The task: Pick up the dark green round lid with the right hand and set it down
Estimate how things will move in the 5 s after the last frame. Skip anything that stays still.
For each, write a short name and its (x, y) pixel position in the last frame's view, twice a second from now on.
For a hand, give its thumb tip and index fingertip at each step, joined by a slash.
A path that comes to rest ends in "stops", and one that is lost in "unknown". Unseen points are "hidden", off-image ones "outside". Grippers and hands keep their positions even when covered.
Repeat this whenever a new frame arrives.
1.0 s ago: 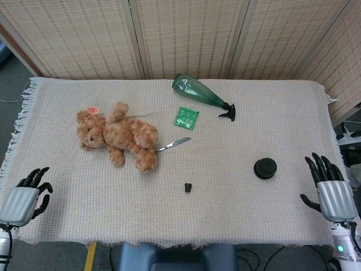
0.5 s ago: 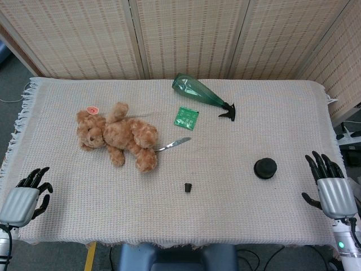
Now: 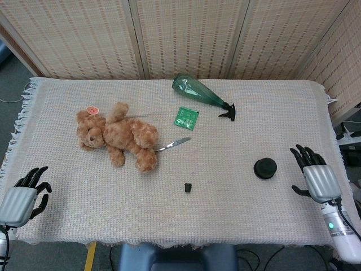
dark green round lid: (266, 168) (266, 168) (266, 168) (267, 169) (271, 171) (269, 167) (259, 159) (287, 169) (260, 160) (269, 171) (265, 170)
black round dice tray: (265, 169) (265, 169) (265, 169) (266, 170) (270, 172) (268, 169) (257, 161) (285, 170) (258, 162) (267, 172) (264, 171)
right robot hand: (292, 186)/(291, 148) (271, 181)/(266, 146) (263, 180)/(259, 147) (261, 180)/(257, 152) (265, 180)/(262, 159) (263, 177)/(262, 157) (250, 172)/(252, 147) (279, 180)/(279, 159) (251, 173)/(253, 147) (262, 181)/(261, 160) (260, 180)/(258, 158)

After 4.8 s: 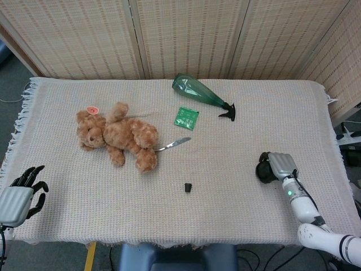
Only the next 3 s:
dark green round lid: (267, 171) (262, 169) (259, 169) (259, 169) (260, 169) (265, 176) (281, 195)
black round dice tray: (266, 172) (261, 171) (258, 170) stops
right robot hand: (261, 180)/(260, 161) (259, 180)/(256, 152) (260, 180)/(257, 147) (263, 180)/(260, 153) (264, 179)/(261, 159) (269, 187)/(265, 164) (285, 205)/(280, 184)

